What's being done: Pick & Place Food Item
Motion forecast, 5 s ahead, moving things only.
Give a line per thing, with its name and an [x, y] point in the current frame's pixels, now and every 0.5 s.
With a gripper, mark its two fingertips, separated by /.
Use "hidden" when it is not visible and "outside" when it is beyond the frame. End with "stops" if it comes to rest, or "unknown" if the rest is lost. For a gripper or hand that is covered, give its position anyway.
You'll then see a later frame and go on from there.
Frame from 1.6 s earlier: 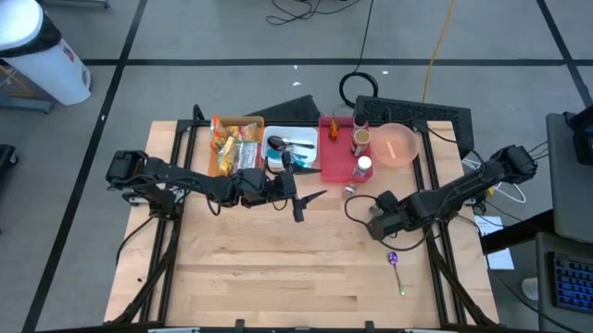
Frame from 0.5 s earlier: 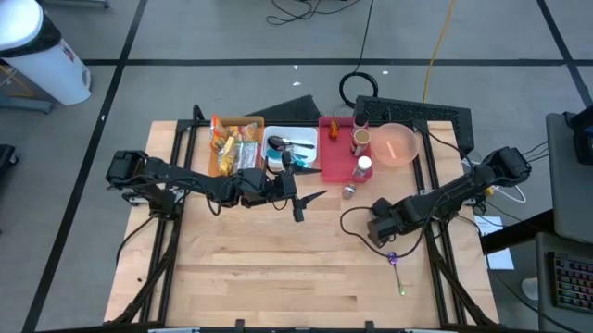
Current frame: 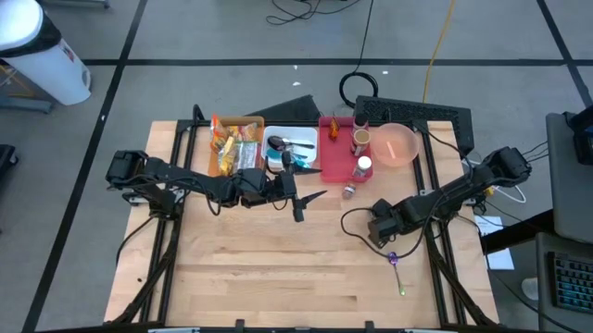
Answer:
green-capped spice jar: [383, 224] [364, 225] [347, 221] [341, 213] [343, 210] [344, 208] [348, 208] [351, 207] stops
robot's left gripper: [322, 171]/[327, 191] [322, 167]/[327, 187] [314, 163]/[320, 182] [306, 173]/[312, 191] [327, 192]/[329, 210] [331, 197]/[331, 215] [347, 204]/[347, 223] [348, 200]/[350, 219] stops
robot's right gripper: [381, 231]/[392, 220] [379, 233]/[385, 226] [348, 237]/[350, 229] [337, 227]/[336, 215] [338, 224]/[336, 211] [337, 221]/[336, 209] [337, 221]/[336, 209] [338, 222]/[337, 210] stops

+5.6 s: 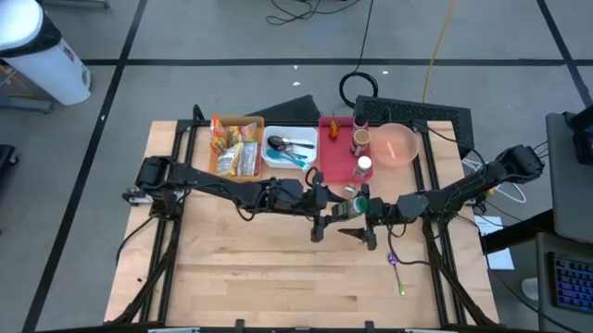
green-capped spice jar: [350, 208] [341, 211] [337, 216] [337, 217] [337, 217] [337, 218] [337, 206] [338, 173] [337, 153] [335, 150] [335, 148]
robot's left gripper: [348, 201]/[348, 216] [337, 204]/[337, 219] [334, 209]/[333, 224] [334, 209]/[334, 223] [335, 211]/[334, 224] [336, 205]/[335, 226] [318, 204]/[315, 232] [321, 208]/[315, 237] [314, 206]/[309, 236] stops
robot's right gripper: [338, 230]/[336, 208] [345, 227]/[343, 205] [346, 226]/[344, 204] [346, 231]/[342, 209] [343, 227]/[341, 212] [342, 224]/[341, 211] [340, 216]/[340, 204] [337, 176]/[340, 165] [332, 153]/[337, 143] stops

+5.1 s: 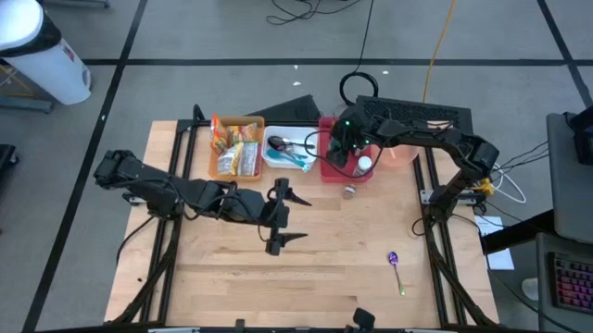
robot's left gripper: [312, 205]/[308, 234] [312, 205]/[309, 233] [312, 205]/[308, 233] [310, 193]/[311, 221] [313, 184]/[319, 209] [329, 176]/[338, 200] [332, 170]/[342, 191] [334, 176]/[342, 199] stops
robot's right gripper: [329, 150]/[333, 142] [330, 149]/[335, 140] [329, 142]/[336, 130] [342, 158]/[349, 147] [340, 213]/[337, 200] [356, 230]/[347, 213] [358, 233]/[348, 217] [357, 250]/[350, 234] [389, 255]/[386, 240] [393, 261]/[392, 249] [396, 265]/[395, 256]

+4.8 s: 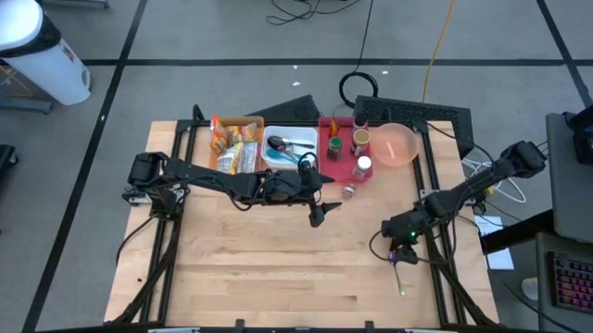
iridescent metal spoon: [397, 272] [395, 273] [380, 267] [352, 248] [339, 223] [337, 206] [336, 203] stops
robot's left gripper: [334, 180]/[341, 203] [334, 180]/[341, 203] [334, 179]/[341, 202] [322, 177]/[327, 203] [334, 182]/[340, 205] [334, 184]/[341, 206] [333, 182]/[340, 199] [338, 188]/[340, 194] [339, 191]/[339, 191] [341, 193]/[341, 194] [345, 187]/[345, 187]
robot's right gripper: [394, 263]/[393, 252] [395, 260]/[394, 256] [372, 253]/[372, 253] [352, 234]/[352, 234] [345, 209]/[345, 209] [345, 196]/[345, 196] [345, 197]/[345, 197] [345, 197]/[345, 197] [345, 201]/[345, 196] [345, 205]/[345, 189] [346, 214]/[345, 197]

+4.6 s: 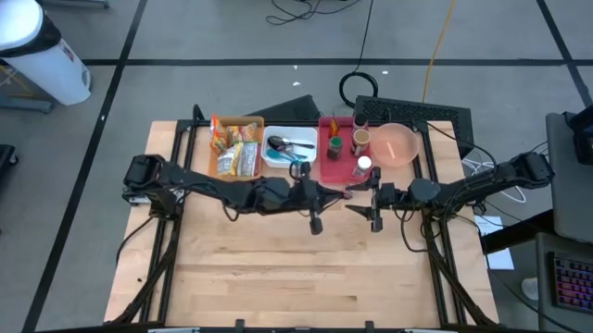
iridescent metal spoon: [336, 201] [337, 201] [338, 201] [337, 200] [335, 196] [327, 192] [319, 190] [312, 187] stops
robot's left gripper: [343, 193]/[343, 193] [346, 186]/[346, 186] [354, 189]/[354, 189] [354, 188]/[354, 188] [352, 177]/[353, 182] [332, 174]/[334, 193] [292, 168]/[297, 186] [294, 166]/[298, 183] [295, 161]/[301, 176] [293, 160]/[299, 175] [300, 161]/[305, 176]
robot's right gripper: [345, 205]/[345, 189] [347, 216]/[346, 198] [343, 212]/[342, 196] [340, 204]/[340, 197] [340, 197]/[340, 196] [335, 192]/[335, 192] [328, 181]/[328, 181] [318, 187]/[318, 187] stops

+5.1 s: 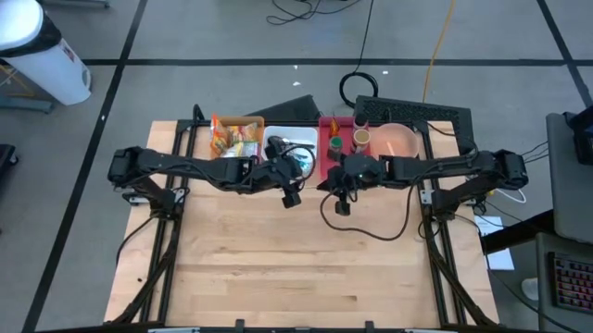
iridescent metal spoon: [309, 188] [309, 188] [313, 165] [299, 154] [288, 148] [284, 148] stops
robot's left gripper: [299, 162]/[305, 177] [296, 151]/[303, 165] [284, 140]/[292, 155] [283, 153]/[291, 169] [281, 155]/[289, 171] [280, 153]/[289, 170] [279, 152]/[288, 168] [271, 150]/[281, 166] [270, 160]/[280, 174] [317, 183]/[322, 199] [331, 184]/[335, 200]
robot's right gripper: [317, 188]/[317, 188] [317, 187]/[317, 187] [323, 164]/[323, 164] [312, 147]/[312, 147] [300, 148]/[300, 148] [304, 151]/[304, 151] [303, 152]/[304, 150] [303, 160]/[306, 154] [326, 176]/[329, 167] [344, 210]/[343, 200] [356, 211]/[355, 201]

